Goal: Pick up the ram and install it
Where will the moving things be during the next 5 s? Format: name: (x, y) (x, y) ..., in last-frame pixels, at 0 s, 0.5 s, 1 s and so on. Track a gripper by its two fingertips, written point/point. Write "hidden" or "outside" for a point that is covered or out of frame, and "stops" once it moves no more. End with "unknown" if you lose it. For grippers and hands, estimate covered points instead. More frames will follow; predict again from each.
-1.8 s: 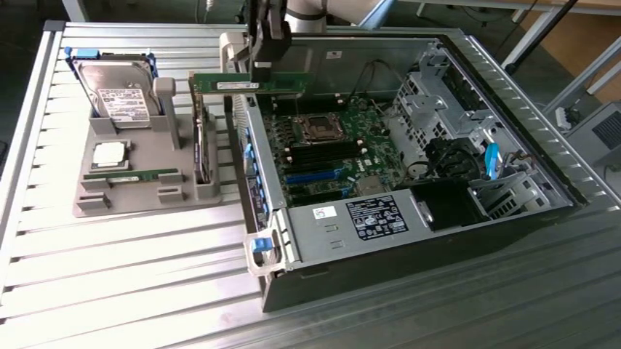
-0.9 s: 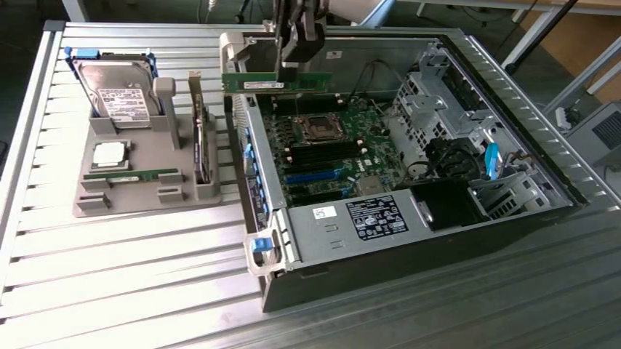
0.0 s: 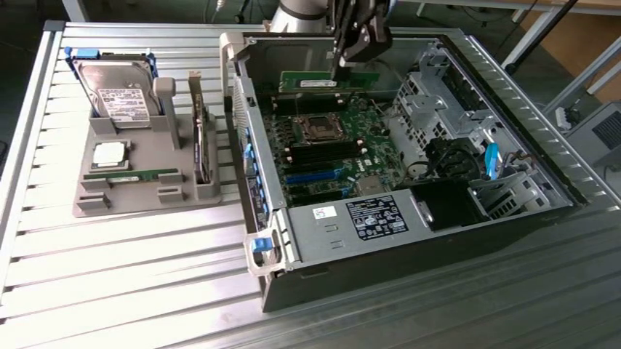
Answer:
green RAM stick: (329, 81) (339, 77) (346, 75) (348, 78) (350, 82) (352, 85) (352, 88) (350, 91) (349, 93) (347, 96) (345, 100)
black robot gripper: (341, 80)/(339, 76) (351, 76)/(349, 71) (358, 74)/(356, 69) (359, 77)/(357, 73) (360, 81)/(358, 76) (361, 84)/(359, 79) (361, 87)/(359, 82) (359, 90)/(357, 85) (357, 92)/(355, 87) (355, 95)/(353, 90) (353, 99)/(351, 94)

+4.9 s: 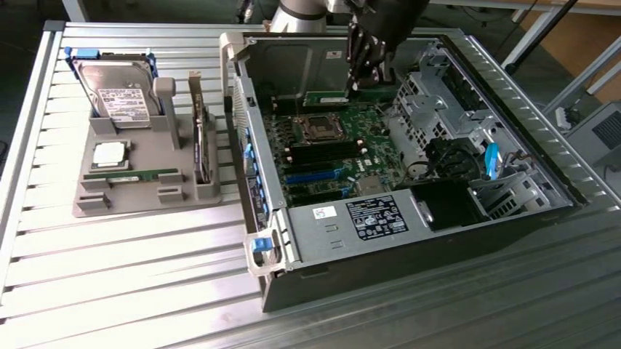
green RAM stick: (345, 98) (343, 108) (341, 118) (339, 129) (336, 137) (333, 142) (330, 147) (328, 149) stops
black robot gripper: (353, 97)/(351, 92) (351, 107)/(349, 103) (349, 118)/(347, 113) (347, 128)/(346, 124) (344, 137)/(343, 132) (342, 142)/(341, 137) (340, 147)/(339, 143) (340, 149)/(339, 145) (339, 151)/(338, 146) (338, 153)/(337, 146) (341, 142)/(339, 136)

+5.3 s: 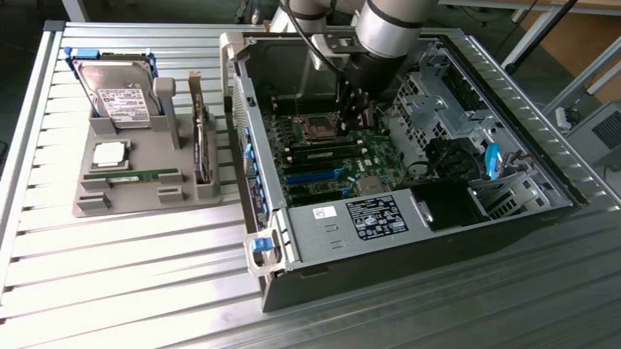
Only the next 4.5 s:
black robot gripper: (343, 134)/(342, 128) (354, 110)/(351, 104) (360, 98)/(357, 92) (364, 89)/(362, 85) (377, 88)/(375, 84) (382, 90)/(380, 86) (377, 100)/(375, 96) (379, 111)/(377, 108) (375, 119)/(373, 115) (372, 123)/(370, 119)

